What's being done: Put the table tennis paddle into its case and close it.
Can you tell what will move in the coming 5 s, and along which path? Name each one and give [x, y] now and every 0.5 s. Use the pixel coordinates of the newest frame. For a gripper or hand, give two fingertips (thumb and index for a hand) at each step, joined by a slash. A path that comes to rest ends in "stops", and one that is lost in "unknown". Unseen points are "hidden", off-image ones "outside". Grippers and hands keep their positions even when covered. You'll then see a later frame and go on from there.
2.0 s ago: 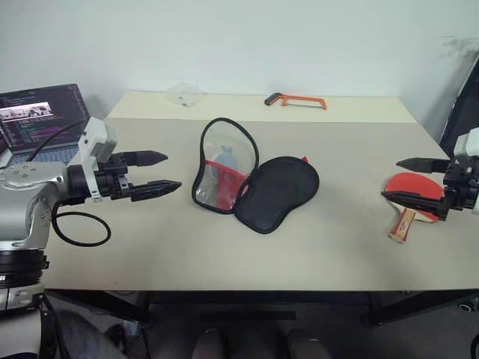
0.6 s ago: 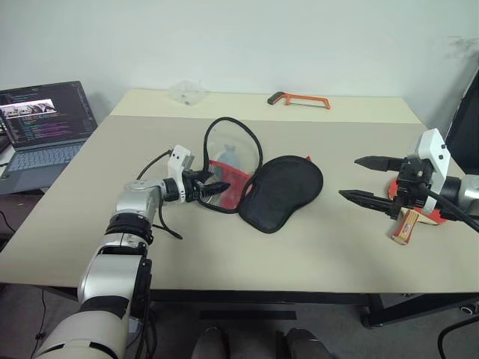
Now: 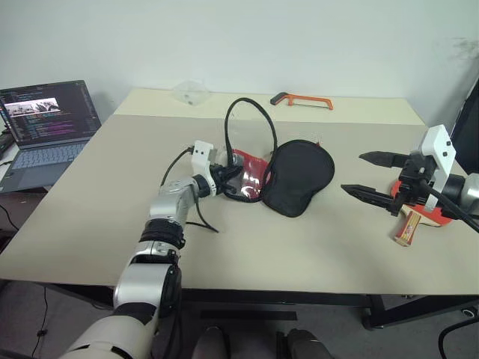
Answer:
red and black paddle case: [277, 162] [296, 157] [292, 156] [299, 157] [296, 161] [293, 166] [291, 168] [290, 169] [289, 169] [287, 168] [287, 166]
red table tennis paddle: [418, 206] [420, 206] [420, 206] [420, 206] [420, 206] [420, 206] [420, 206] [420, 206] [418, 203] [382, 182] [309, 152]
blue and white plush keychain: [231, 163] [246, 165] [247, 165] [253, 165] [251, 165] [247, 165] [244, 165] [242, 165] [242, 165] stops
left gripper: [243, 169]/[239, 166] [272, 169]/[267, 165] [268, 166]/[264, 162] [282, 170]/[279, 166] [286, 171]/[281, 168] [285, 179]/[277, 173] [260, 196]/[245, 180] [256, 204]/[241, 181] [264, 207]/[249, 182] [262, 204]/[247, 180] [262, 204]/[246, 180]
right gripper: [341, 185]/[358, 156] [338, 188]/[355, 158] [335, 188]/[352, 159] [333, 191]/[351, 162] [334, 193]/[353, 165] [343, 195]/[363, 169] [385, 202]/[399, 179] [401, 212]/[414, 195] [399, 217]/[412, 213] [375, 201]/[386, 198] [310, 172]/[320, 171]

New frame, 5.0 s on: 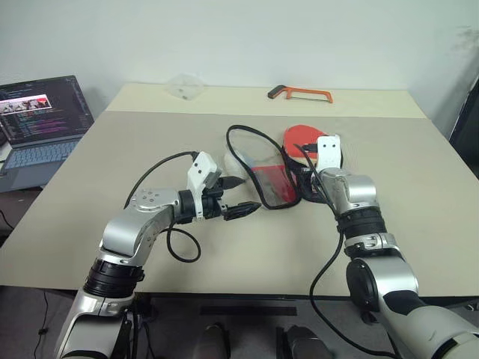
red and black paddle case: [287, 166] [287, 166] [285, 166] [286, 167] [286, 167] [287, 167] [297, 162] [310, 157] [317, 161] [313, 165] [303, 165]
red table tennis paddle: [309, 152] [310, 152] [309, 159] [311, 160] [313, 160] [314, 161] [316, 161] [320, 161] [318, 161] [314, 161] [304, 162]
left gripper: [262, 204]/[246, 180] [259, 206]/[242, 182] [259, 205]/[242, 181] [260, 205]/[242, 181] [255, 202]/[238, 178] [246, 196]/[230, 174] [273, 179]/[258, 162] [304, 161]/[290, 148] [289, 168]/[278, 153] [242, 192]/[229, 172] [243, 206]/[228, 185]
right gripper: [310, 172]/[320, 171] [311, 172]/[321, 171] [310, 178]/[320, 177] [309, 179]/[323, 177] [323, 179]/[342, 172] [347, 179]/[370, 162] [338, 188]/[360, 166] [338, 188]/[361, 166] [345, 184]/[362, 171] [341, 195]/[344, 193] [318, 189]/[321, 185]

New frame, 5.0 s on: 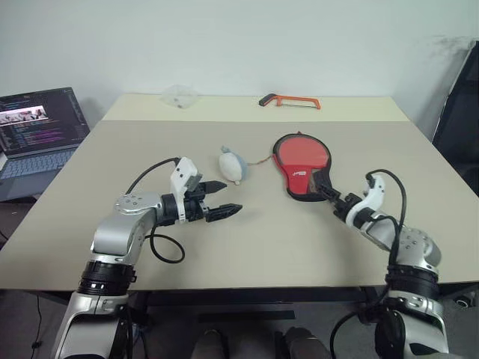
red table tennis paddle: [304, 162] [303, 161] [301, 161] [300, 161] [299, 160] [298, 160] stops
left gripper: [243, 206]/[228, 185] [245, 210]/[230, 188] [248, 214]/[232, 193] [247, 216]/[231, 195] [247, 218]/[231, 196] [246, 219]/[230, 197] [246, 219]/[230, 197] [248, 221]/[232, 199] [250, 221]/[234, 199] stops
right gripper: [318, 189]/[321, 185] [306, 181]/[306, 176] [324, 187]/[324, 179] [322, 185]/[321, 175] [319, 183]/[319, 171] [308, 182]/[307, 171] [301, 183]/[299, 171] [301, 187]/[297, 175] [296, 183]/[293, 170] [296, 181]/[293, 168] [296, 181]/[297, 174]

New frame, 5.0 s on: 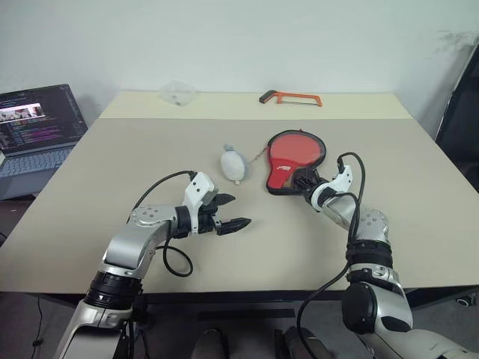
red and black paddle case: [295, 162] [294, 190] [287, 227] [285, 235] [287, 235] [289, 235] [293, 236] stops
red table tennis paddle: [295, 159] [293, 185] [286, 220] [284, 227] [286, 227] [288, 228] [292, 228] stops
blue and white plush keychain: [234, 165] [226, 169] [219, 179] [217, 181] [220, 181] [222, 180] [227, 179] [233, 179] [240, 171] [248, 155] [281, 144]
white handheld controller: hidden hidden hidden hidden hidden hidden hidden hidden hidden [56, 105] [105, 111]
left gripper: [252, 220]/[237, 197] [251, 218]/[236, 196] [250, 221]/[236, 198] [250, 221]/[236, 197] [250, 210]/[235, 188] [245, 193]/[229, 173] [234, 188]/[217, 173] [237, 186]/[231, 168] [246, 178]/[241, 161] [257, 158]/[245, 148] [283, 147]/[278, 138]
right gripper: [296, 181]/[297, 174] [301, 212]/[302, 200] [295, 254]/[297, 238] [292, 274]/[293, 260] [296, 243]/[303, 232] [286, 203]/[305, 188] [258, 211]/[276, 200] [258, 209]/[275, 198] [265, 210]/[278, 197] [261, 218]/[275, 205] [255, 226]/[269, 212]
human hand: outside outside outside outside outside outside outside outside outside [73, 120]/[55, 87] [121, 135]/[109, 96]

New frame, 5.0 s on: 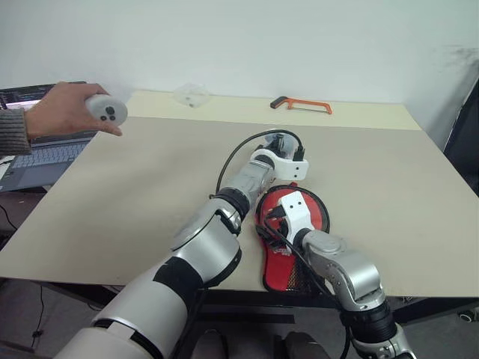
blue and white plush keychain: [281, 144] [296, 144] [308, 147] [311, 147] [329, 148] [320, 156] [332, 185] stops
white handheld controller: [105, 111] [132, 133] [152, 150] [156, 163] [152, 186] [126, 182] [7, 174] hidden hidden hidden hidden
left gripper: [283, 147]/[278, 138] [299, 150]/[292, 141] [309, 152]/[302, 144] [311, 152]/[305, 144] [332, 150]/[323, 146] [322, 157]/[313, 149] [323, 170]/[305, 164] [301, 145]/[287, 120] [294, 161]/[280, 134] [301, 194]/[286, 170] [308, 227]/[293, 205]
right gripper: [255, 226]/[269, 212] [252, 228]/[267, 214] [253, 233]/[269, 217] [253, 233]/[269, 217] [251, 236]/[267, 220] [250, 236]/[267, 220] [246, 239]/[265, 222] [267, 253]/[280, 227] [284, 237]/[294, 214] [300, 210]/[308, 200] [316, 183]/[322, 187]
human hand: [121, 135]/[109, 96] [143, 159]/[146, 123] [160, 180]/[169, 141] [161, 194]/[177, 154] [153, 216]/[177, 181] [124, 214]/[162, 161] [28, 159]/[54, 153] outside outside outside outside

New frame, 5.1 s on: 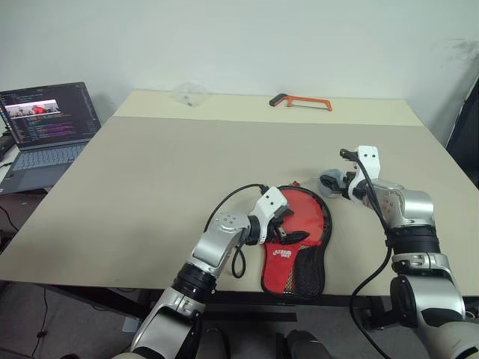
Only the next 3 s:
blue and white plush keychain: [333, 183] [354, 201] [381, 222] [387, 281] [364, 353] [359, 325] [364, 262]
left gripper: [310, 234]/[294, 212] [311, 234]/[295, 212] [312, 234]/[297, 212] [315, 235]/[300, 214] [319, 238]/[304, 215] [317, 236]/[302, 213] [255, 221]/[246, 196]
right gripper: [320, 177]/[325, 184] [343, 199]/[348, 200] [374, 224]/[381, 220] [381, 287]/[387, 278] [361, 358]/[366, 351] [356, 330]/[363, 320] [359, 266]/[363, 238]

